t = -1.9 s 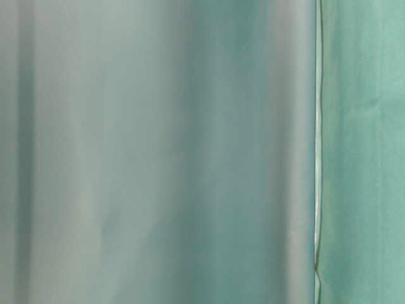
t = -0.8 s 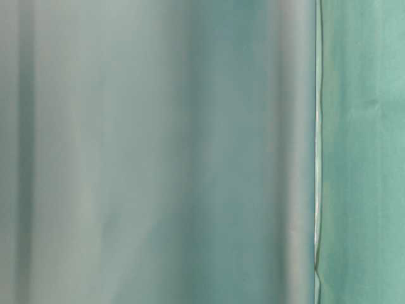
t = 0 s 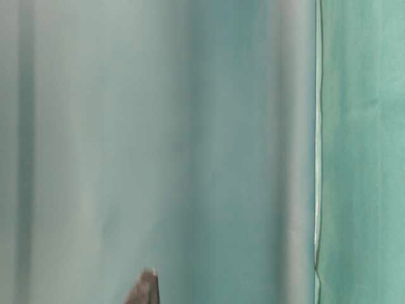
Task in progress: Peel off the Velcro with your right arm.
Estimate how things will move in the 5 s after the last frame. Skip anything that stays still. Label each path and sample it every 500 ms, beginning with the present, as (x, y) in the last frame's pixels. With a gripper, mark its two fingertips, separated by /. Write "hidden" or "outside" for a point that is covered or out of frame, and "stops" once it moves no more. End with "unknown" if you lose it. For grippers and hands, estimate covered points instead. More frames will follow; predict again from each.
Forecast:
left gripper: (147, 271)/(154, 272) (166, 174)/(174, 176) (228, 164)/(239, 171) (265, 158)/(277, 168) outside outside outside outside outside outside outside

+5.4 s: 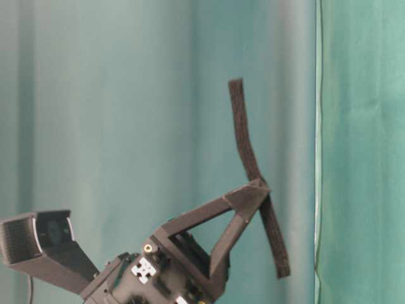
black Velcro strap bundle: (256, 178) (222, 197) (202, 210) (202, 217) (201, 224) stops
left gripper: (261, 181)/(266, 186) (224, 195)/(232, 202) (202, 207)/(212, 214) (201, 215)/(213, 222) (200, 222)/(213, 230) (201, 223)/(214, 230) (202, 218)/(214, 226) (202, 213)/(215, 221) stops
right gripper: outside outside (164, 88)/(197, 71) (162, 106)/(198, 94) (160, 124)/(199, 118) (161, 132)/(200, 128) (163, 133)/(200, 130) (166, 135)/(201, 132) (175, 139)/(197, 135) (173, 141)/(188, 138) (171, 143)/(183, 141)

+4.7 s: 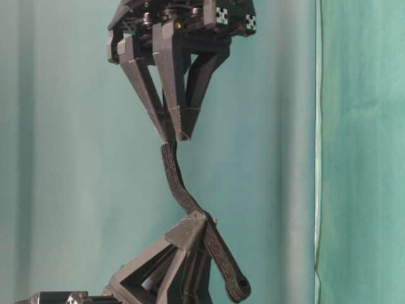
right gripper: (170, 142)/(183, 139) (172, 144)/(182, 142) (166, 144)/(172, 143) (166, 144)/(171, 144) (167, 144)/(172, 144) (172, 142)/(178, 141) (178, 139)/(183, 138) (180, 135)/(188, 135) (178, 129)/(191, 129) (176, 130)/(190, 131) (174, 137)/(190, 137)

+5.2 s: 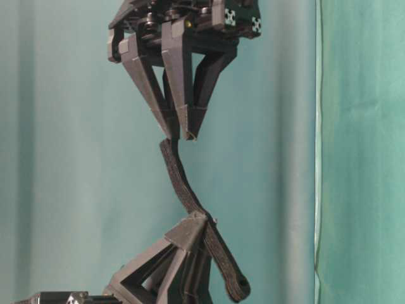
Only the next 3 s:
black Velcro strap bundle: (202, 220) (216, 219) (215, 220) (214, 218) (212, 216) (210, 212) (207, 212)
left gripper: (202, 214)/(215, 222) (217, 212)/(229, 220) (217, 212)/(228, 219) (215, 211)/(226, 218) (212, 209)/(224, 216) (208, 207)/(220, 215) (204, 205)/(216, 212)
right gripper: (173, 139)/(190, 139) (174, 149)/(187, 149) (173, 149)/(178, 149) (176, 148)/(182, 148) (193, 151)/(199, 152) (204, 162)/(210, 162) (213, 172)/(220, 172)

